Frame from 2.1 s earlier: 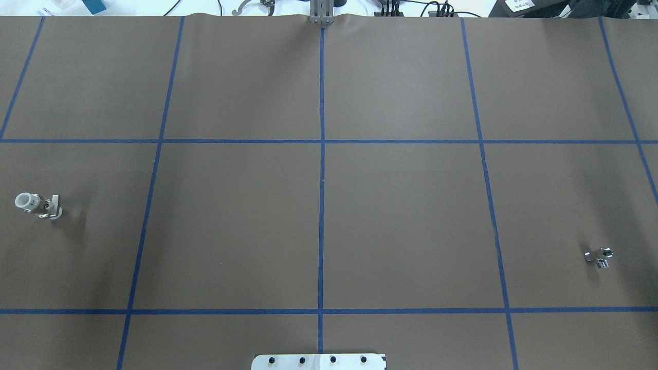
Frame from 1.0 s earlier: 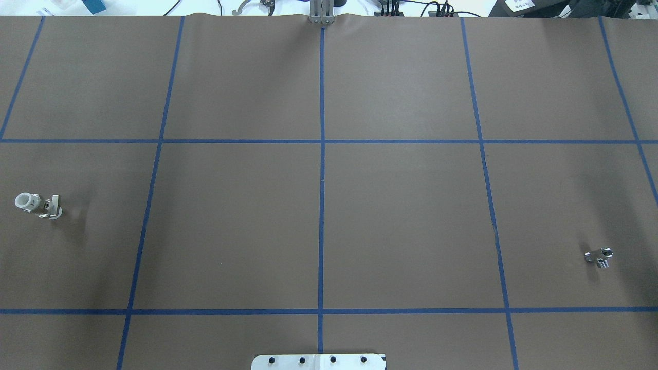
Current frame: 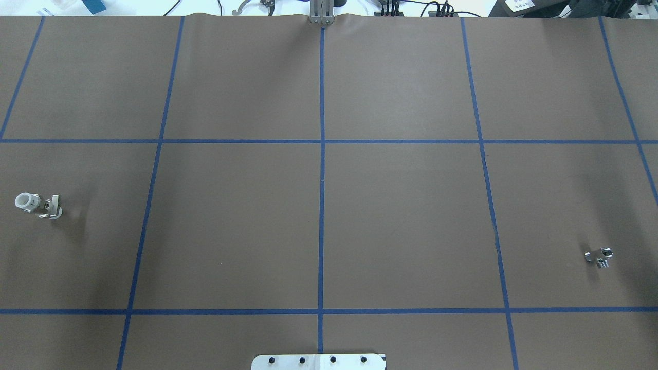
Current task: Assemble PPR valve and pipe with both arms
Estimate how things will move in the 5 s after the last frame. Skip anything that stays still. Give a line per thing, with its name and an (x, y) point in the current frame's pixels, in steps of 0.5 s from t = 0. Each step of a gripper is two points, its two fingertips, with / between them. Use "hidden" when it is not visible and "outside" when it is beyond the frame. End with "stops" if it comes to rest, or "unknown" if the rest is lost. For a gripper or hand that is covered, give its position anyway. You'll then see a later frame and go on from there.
white PPR valve: (39, 206) (39, 206) (39, 206) (39, 206) (39, 206) (39, 206) (39, 206) (39, 206) (39, 206) (43, 202) (63, 184)
robot's left gripper: outside outside outside/(19, 176) (2, 194)/(42, 193) (9, 208)/(47, 207) (13, 208)/(45, 208) (13, 208)/(45, 208) (12, 207)/(43, 206) (9, 205)/(41, 204) (18, 204)/(35, 204) (24, 194)/(40, 193)

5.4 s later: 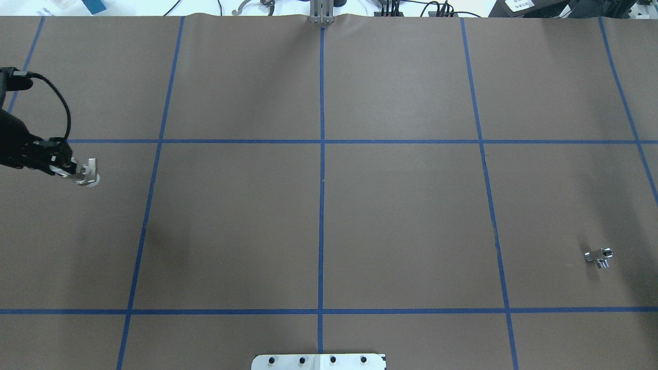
white PPR valve: (77, 172) (189, 185) (271, 195) (312, 201) (321, 206) (322, 211) (324, 215) stops
robot's left gripper: (57, 171)/(74, 170) (187, 185)/(204, 183) (269, 198)/(285, 196) (300, 202)/(316, 200) (310, 206)/(326, 204) (311, 210)/(327, 208) (312, 213)/(328, 211) (312, 215)/(328, 213) (313, 216)/(329, 214) (304, 213)/(340, 209) (275, 208)/(315, 204)

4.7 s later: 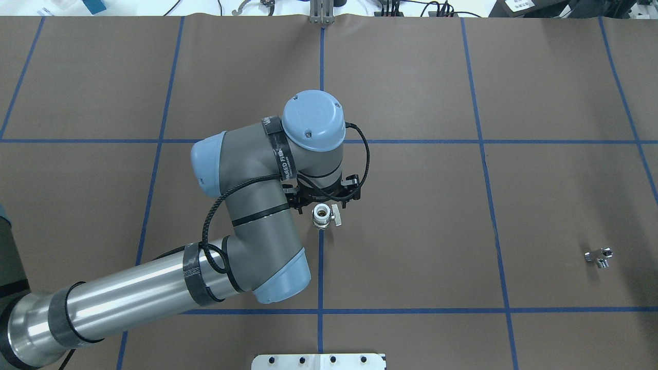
chrome pipe fitting: (599, 257) (599, 257) (599, 257) (599, 257) (599, 257) (599, 257) (599, 257) (599, 257) (599, 257) (587, 250) (519, 218)
robot's left gripper: (300, 210)/(339, 205) (255, 207)/(296, 204) (199, 210)/(242, 209) (128, 212)/(176, 213) (118, 213)/(166, 212) (116, 217)/(163, 215) (118, 219)/(166, 217) (119, 218)/(166, 216) (119, 218)/(167, 216) (117, 214)/(165, 212) (110, 213)/(158, 210)
robot's right gripper: outside outside (624, 204)/(656, 201) (595, 224)/(630, 221) (578, 242)/(615, 239) (581, 253)/(618, 249) (582, 256)/(619, 252) (583, 257)/(616, 254) (591, 257)/(603, 256) (580, 250)/(591, 249) (516, 212)/(527, 213)

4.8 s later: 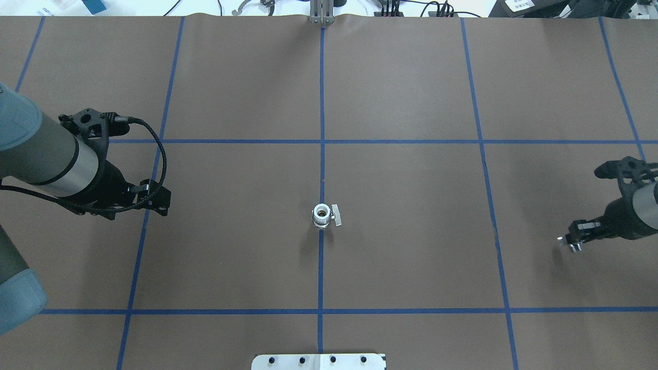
chrome pipe fitting: (573, 240) (436, 189) (347, 181) (339, 189) (331, 196) (324, 203) (324, 209) stops
robot's left gripper: (112, 212)/(160, 209) (105, 213)/(152, 209) (81, 197)/(129, 197) (74, 191)/(121, 193) stops
robot's right gripper: (547, 230)/(558, 230) (446, 190)/(459, 191) (346, 180)/(359, 183) (317, 182)/(330, 185) (313, 195)/(327, 198) (313, 203)/(326, 207) (314, 208)/(327, 211) stops

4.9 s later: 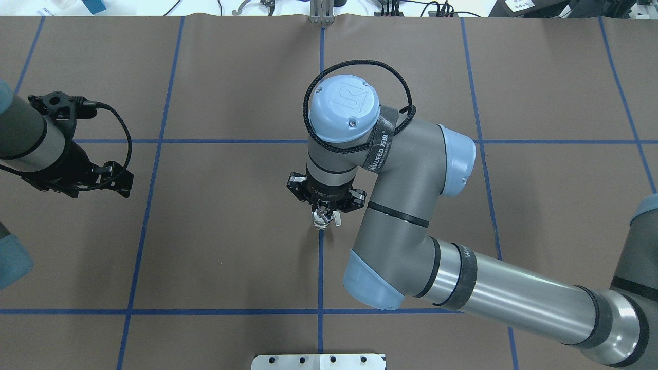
robot's left gripper: (78, 192)/(126, 192) (78, 193)/(126, 193) (79, 193)/(127, 193) (79, 193)/(127, 193) (79, 193)/(127, 192) (79, 193)/(127, 192) (79, 192)/(127, 192) (57, 177)/(105, 181) outside outside outside
robot's right gripper: (313, 211)/(326, 214) (315, 210)/(328, 214) (316, 211)/(329, 214) (316, 210)/(329, 213) (315, 210)/(328, 213) (313, 210)/(329, 214) (300, 203)/(342, 214) (345, 178)/(390, 190) (474, 155)/(519, 160) (626, 131)/outside outside

